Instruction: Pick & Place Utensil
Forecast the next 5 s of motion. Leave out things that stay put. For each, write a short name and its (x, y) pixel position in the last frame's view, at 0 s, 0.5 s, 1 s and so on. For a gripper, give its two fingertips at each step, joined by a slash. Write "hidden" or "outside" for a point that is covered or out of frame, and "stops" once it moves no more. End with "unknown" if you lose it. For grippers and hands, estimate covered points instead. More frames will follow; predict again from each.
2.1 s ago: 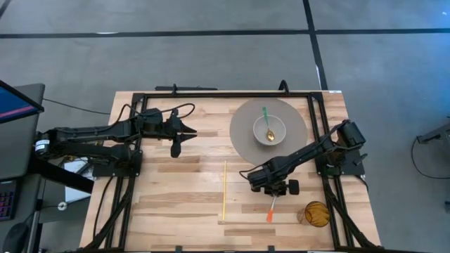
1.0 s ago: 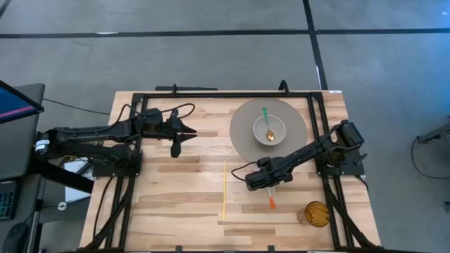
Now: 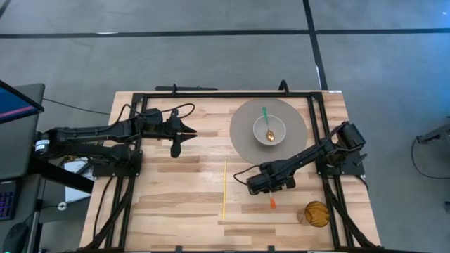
orange-handled fork: (271, 195) (266, 187) (277, 162) (275, 154) (273, 146) (271, 140) stops
robot's right gripper: (269, 191)/(272, 191) (264, 182)/(264, 182) (275, 157)/(275, 157) (271, 145)/(271, 145) (271, 145)/(271, 145) (271, 145)/(274, 143) (258, 140)/(262, 139) (281, 196)/(286, 196) (299, 215)/(304, 215) (305, 219)/(309, 219) (304, 219)/(308, 218)

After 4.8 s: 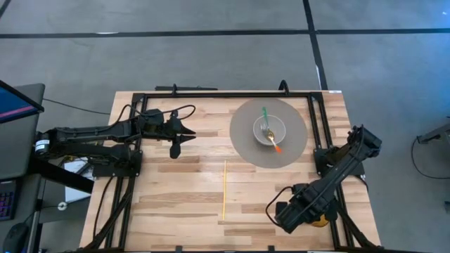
amber cup: (314, 214) (313, 213) (310, 209) hidden hidden (288, 100) (286, 104) (285, 107) stops
robot's right gripper: (304, 219)/(309, 219) (303, 218)/(307, 217) (291, 208)/(291, 208) (266, 160)/(266, 160) (265, 106)/(265, 106) (277, 99)/(277, 99) (282, 108)/(283, 108) (278, 105)/(280, 105) (277, 106)/(281, 105) (277, 108)/(281, 107) (269, 100)/(274, 99)

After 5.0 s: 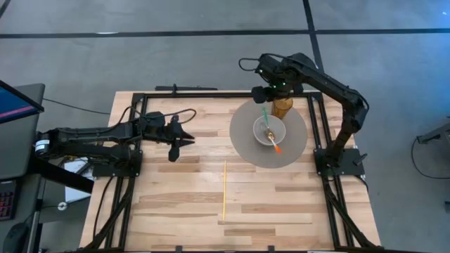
yellow straw: (224, 190) (224, 190) (224, 190) (224, 191) (224, 191) (224, 191) (224, 191) (229, 188) (236, 183) hidden (284, 86)
robot's left gripper: (195, 138)/(195, 141) (195, 157)/(195, 160) (196, 161)/(196, 164) stops
robot's right gripper: (269, 100)/(274, 99) (255, 119)/(259, 116) (226, 159)/(230, 156) (223, 170)/(226, 168) (221, 171)/(225, 169) (219, 170)/(223, 169) (224, 169)/(228, 167) (225, 166)/(226, 165) (213, 158)/(214, 158) (256, 90)/(256, 90) (281, 70)/(281, 70)

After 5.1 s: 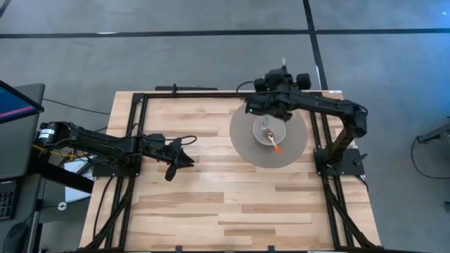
yellow straw: (284, 86) (282, 79) (280, 73) (278, 72) (278, 82) (278, 91) stops
robot's left gripper: (194, 163)/(194, 166) (197, 160)/(197, 163) (198, 156)/(198, 159) (198, 157)/(197, 160) (198, 155)/(198, 159) (198, 155)/(198, 159) (198, 155)/(198, 159) (192, 150)/(191, 152) (169, 136)/(169, 136) (165, 137)/(165, 137) (172, 142)/(172, 143)
robot's right gripper: (284, 67)/(284, 67) (288, 59)/(288, 59) (253, 40)/(253, 40) (270, 51)/(270, 51) (274, 64)/(274, 64) (276, 70)/(278, 69) (267, 74)/(274, 70) (261, 86)/(267, 81) (278, 114)/(280, 111) (271, 141)/(272, 138) (277, 148)/(277, 146)

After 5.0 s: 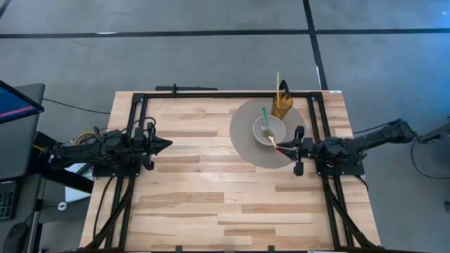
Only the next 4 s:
robot's left gripper: (172, 142)/(172, 143) (175, 147)/(175, 147) stops
robot's right gripper: (277, 148)/(277, 146) (281, 145)/(282, 143) (283, 133)/(284, 131) stops

